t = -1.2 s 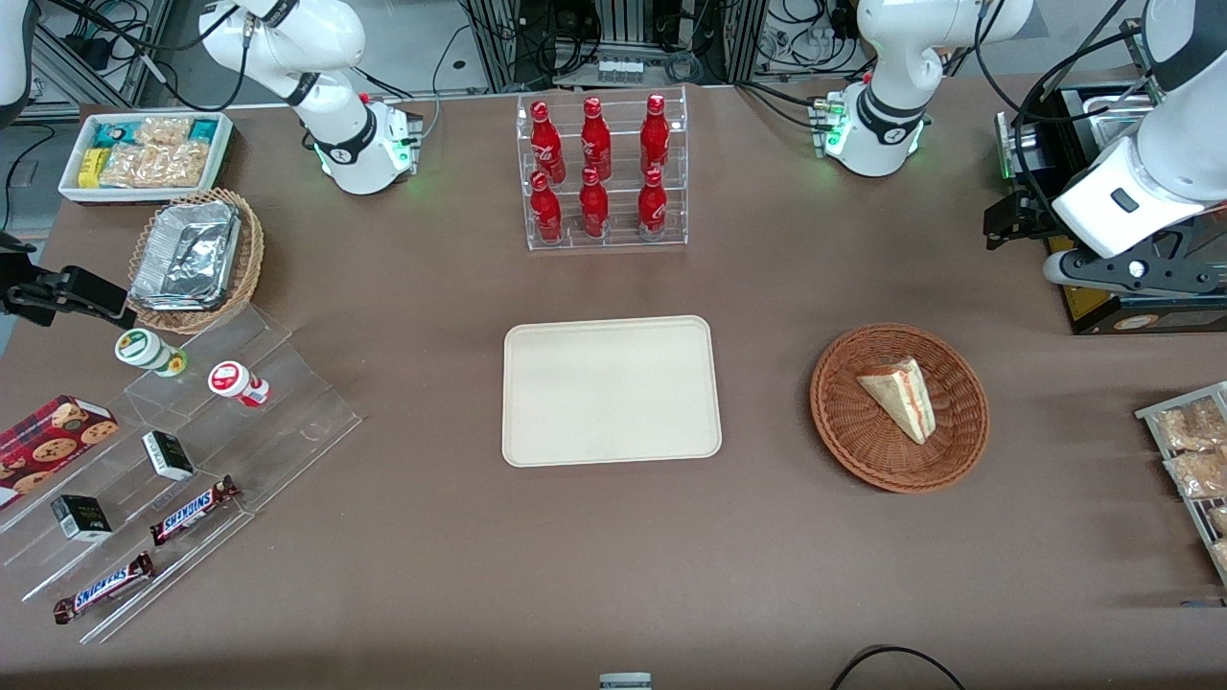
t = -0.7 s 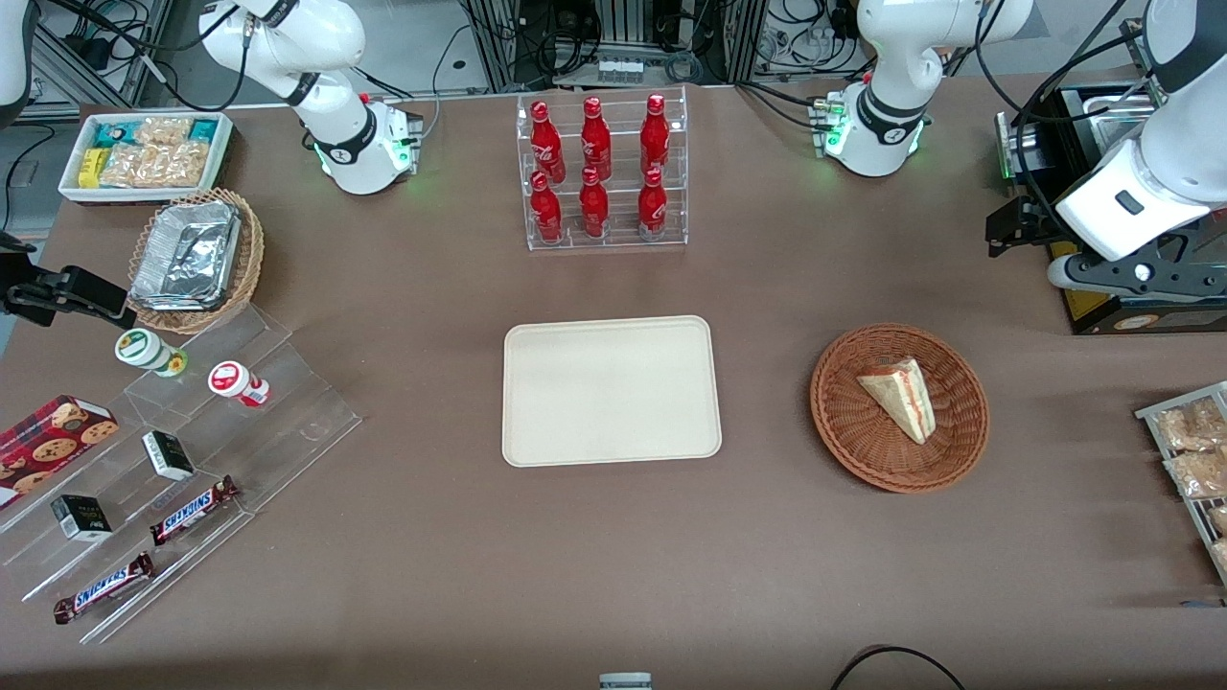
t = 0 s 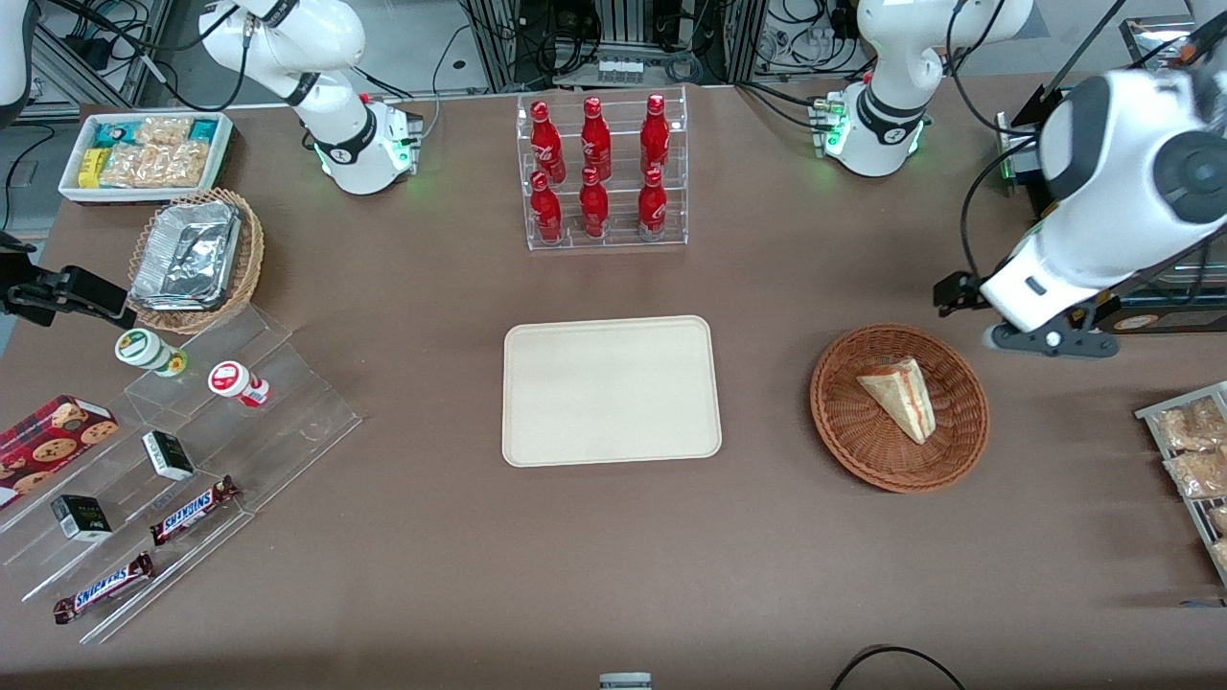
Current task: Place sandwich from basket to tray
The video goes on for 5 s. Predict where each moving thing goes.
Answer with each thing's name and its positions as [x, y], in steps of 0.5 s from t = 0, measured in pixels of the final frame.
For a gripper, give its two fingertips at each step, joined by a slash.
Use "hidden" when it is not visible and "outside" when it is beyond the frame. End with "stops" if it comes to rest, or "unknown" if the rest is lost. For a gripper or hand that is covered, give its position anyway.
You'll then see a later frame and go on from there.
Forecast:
triangular sandwich: [903, 397] [903, 397] [903, 397] [903, 397] [903, 397] [903, 397] [905, 399] [891, 402] [794, 399] [673, 393] [630, 391]
gripper: [944, 312]/[1012, 318] [904, 349]/[963, 345] [878, 383]/[925, 360] [883, 385]/[928, 359] [885, 386]/[928, 358] [886, 394]/[923, 367] [894, 390]/[910, 377] [888, 387]/[897, 382] [789, 377]/[800, 374] [665, 374]/[675, 372] [608, 369]/[617, 367]

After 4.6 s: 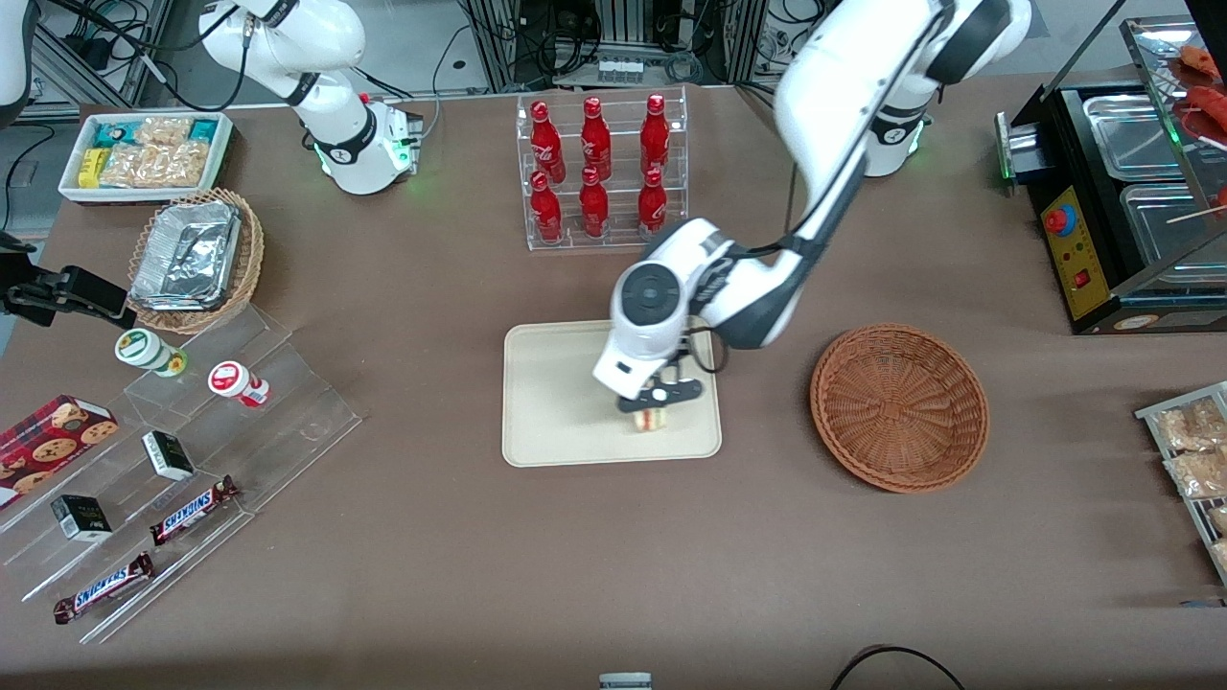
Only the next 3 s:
triangular sandwich: [646, 391] [626, 391] [613, 391] stops
gripper: [643, 371]/[653, 369] [606, 371]/[616, 369] [607, 375]/[621, 371] [584, 380]/[631, 368] [603, 374]/[657, 357] [707, 401]/[765, 385] [835, 375]/[900, 372]

